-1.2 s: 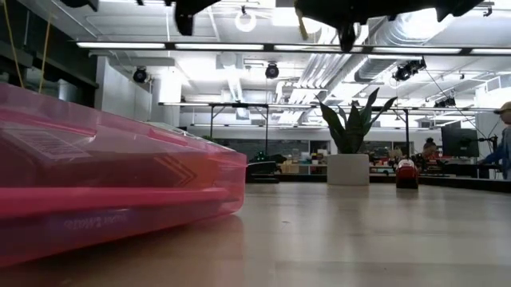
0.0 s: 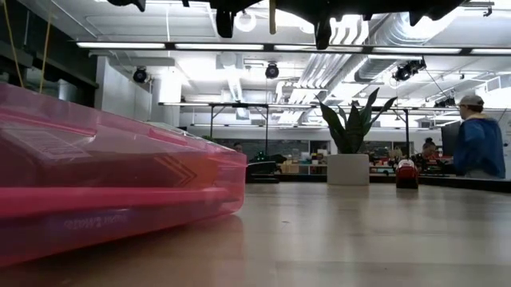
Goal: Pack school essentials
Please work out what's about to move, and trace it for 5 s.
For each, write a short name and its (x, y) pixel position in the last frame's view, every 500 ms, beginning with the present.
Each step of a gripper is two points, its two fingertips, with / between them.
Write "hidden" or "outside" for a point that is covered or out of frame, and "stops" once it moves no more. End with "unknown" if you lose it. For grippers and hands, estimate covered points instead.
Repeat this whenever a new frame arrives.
yellow highlighter: (272, 8) (233, 8) (195, 7) (153, 30) (111, 57) (69, 85) (70, 99) hidden hidden hidden hidden
robot's left gripper: outside outside outside outside (127, 32)/(128, 27) (86, 80)/(89, 76) (73, 98)/(81, 83) (99, 100)/(111, 58) (183, 7)/outside outside outside
robot's right gripper: (271, 0)/(271, 1) (298, 3)/(300, 21) outside/(324, 15) outside/(323, 10) outside/(323, 16) outside/(324, 22) (323, 1)/(324, 23) (323, 1)/(324, 24) outside/(323, 17) outside/(323, 14) outside/(323, 10)

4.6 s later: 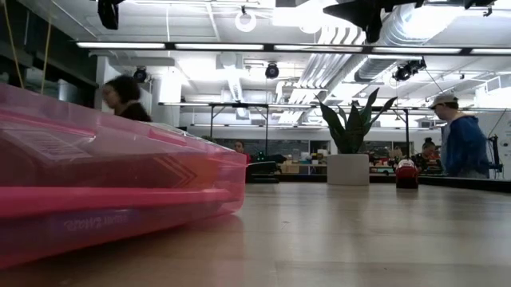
robot's left gripper: outside outside (141, 25)/(141, 25) (133, 41)/(133, 41) stops
robot's right gripper: outside/(323, 11) outside/(323, 9) outside/(323, 13) outside/(335, 12) (393, 10)/(393, 12) (405, 43)/(405, 43) (409, 67)/(409, 67) stops

